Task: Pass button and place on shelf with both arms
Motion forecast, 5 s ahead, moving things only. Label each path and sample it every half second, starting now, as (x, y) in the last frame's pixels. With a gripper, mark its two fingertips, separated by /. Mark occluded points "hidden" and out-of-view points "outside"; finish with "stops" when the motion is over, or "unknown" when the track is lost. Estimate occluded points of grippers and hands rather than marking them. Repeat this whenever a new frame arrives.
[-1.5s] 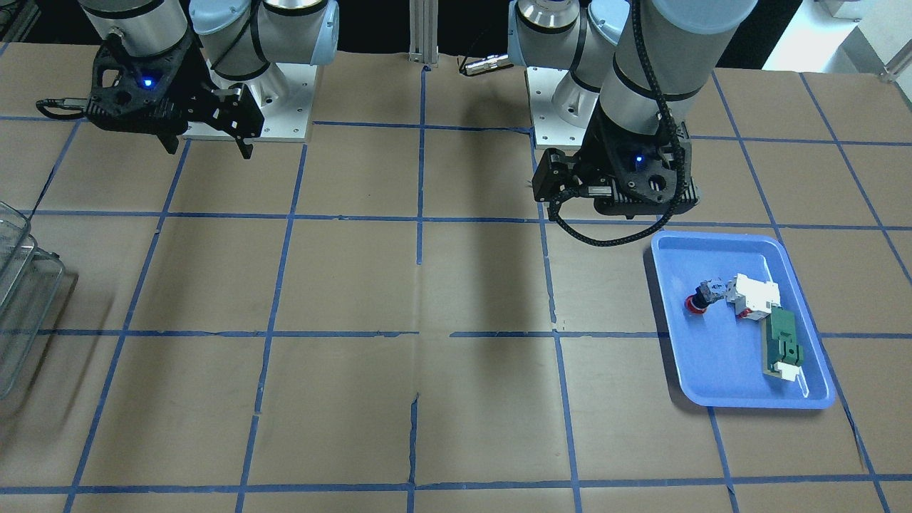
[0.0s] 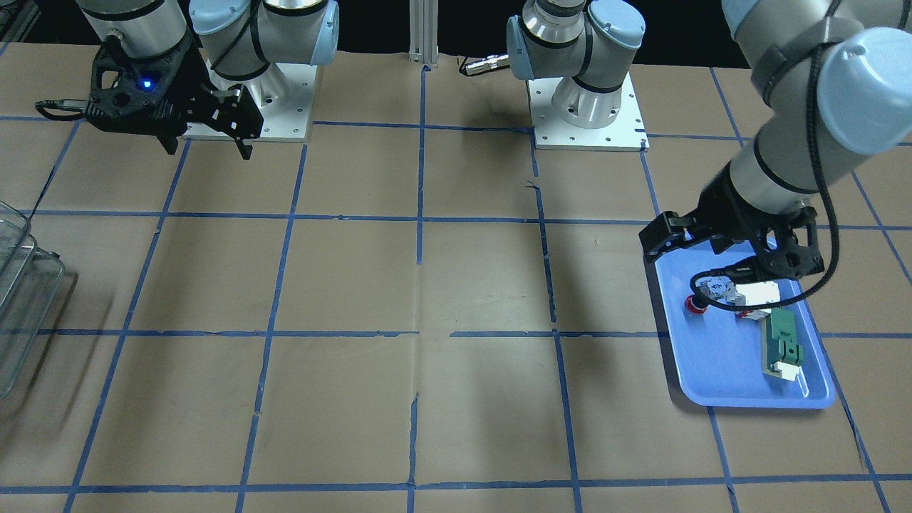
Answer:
red push button: (708, 295) (708, 295) (708, 295) (707, 296) (705, 298) (668, 290) (554, 262) (440, 234) (376, 219) (349, 214) (323, 209)
robot's left gripper: (709, 248)/(648, 257) (737, 286)/(687, 301) (742, 296)/(697, 309) (727, 284)/(687, 296) (710, 286)/(695, 290) (695, 287)/(679, 291) (579, 269)/(566, 278) (422, 215)/(410, 227) (384, 212)/(376, 228) (360, 208)/(353, 226) (325, 192)/(316, 210)
robot's right gripper: (246, 156)/(176, 151) (245, 156)/(176, 151) (244, 156)/(175, 151) (244, 156)/(175, 151) (245, 157)/(176, 152) (245, 156)/(175, 150) (259, 158)/(196, 146) (258, 169)/(226, 148) (216, 173)/(214, 142) (236, 191)/(247, 147) (262, 200)/(275, 151)

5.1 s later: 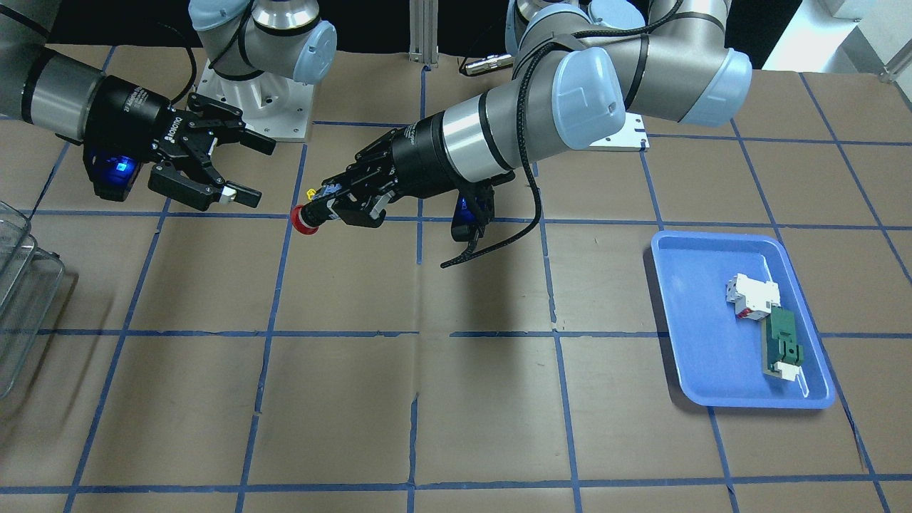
red push button: (318, 208) (302, 196) (286, 184) (280, 180) (283, 184) (287, 187) (289, 190) (287, 186) (283, 174) (278, 162) (275, 156)
robot's left gripper: (322, 190)/(313, 207) (290, 162)/(279, 179) (278, 156)/(267, 173) (280, 157)/(270, 174) (285, 162)/(275, 179) (294, 170)/(285, 188) (297, 175)/(289, 194) (288, 167)/(279, 185) (284, 156)/(275, 175) stops
robot's right gripper: (262, 201)/(276, 151) (255, 210)/(274, 159) (243, 233)/(265, 180) (243, 225)/(265, 172) (245, 214)/(266, 163) (258, 211)/(277, 159) (262, 209)/(280, 157) (287, 204)/(301, 153) (292, 204)/(304, 155) (301, 195)/(308, 166) (304, 188)/(307, 175)

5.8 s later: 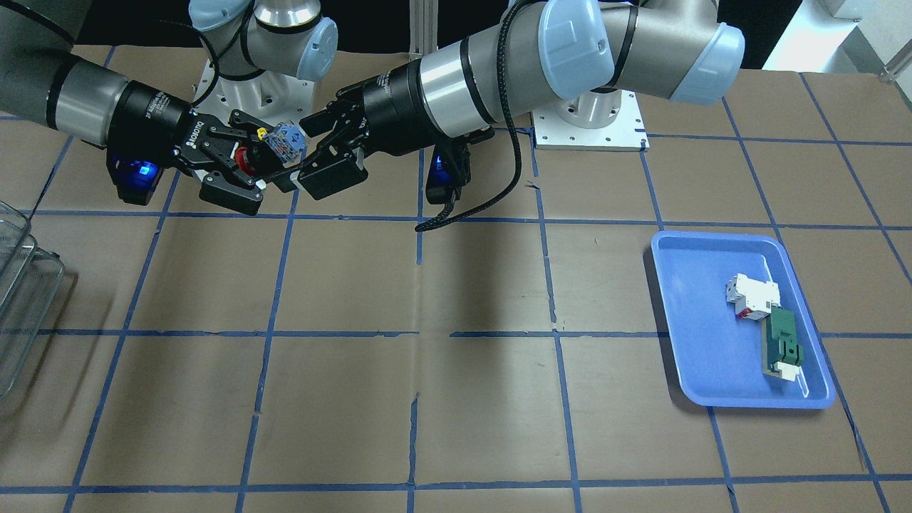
red push button: (271, 148) (231, 152) (190, 156) hidden hidden hidden hidden hidden hidden hidden hidden
robot's left gripper: (302, 133)/(276, 183) (348, 176)/(328, 225) (437, 226)/(403, 263) (523, 218)/(463, 233) (578, 207)/(509, 209) (590, 208)/(520, 204) (624, 211)/(553, 204) stops
robot's right gripper: (302, 183)/(302, 183) (275, 192)/(275, 192) (214, 201)/(214, 201) (139, 192)/(139, 192) (34, 198)/(34, 198) outside outside outside outside outside outside

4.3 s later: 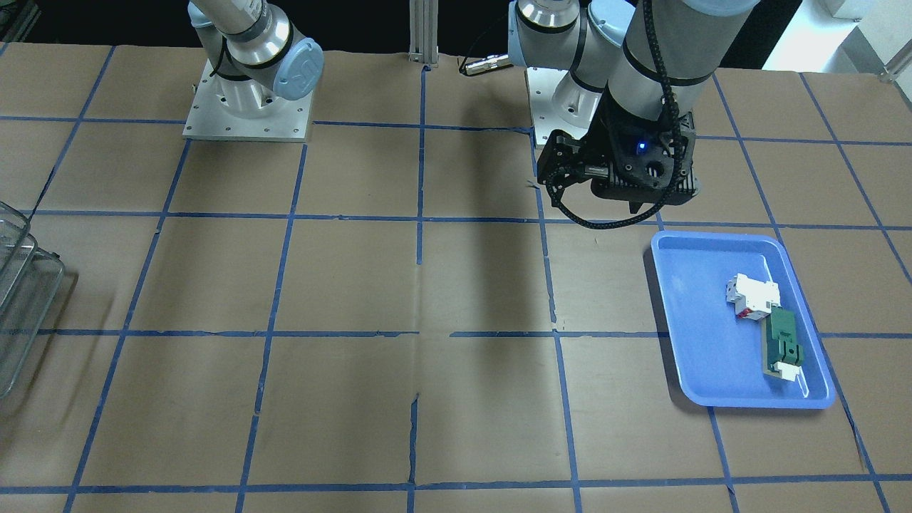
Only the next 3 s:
robot's right gripper: outside outside (71, 227)/outside (238, 183)/(167, 176) (252, 147)/(183, 139) stops

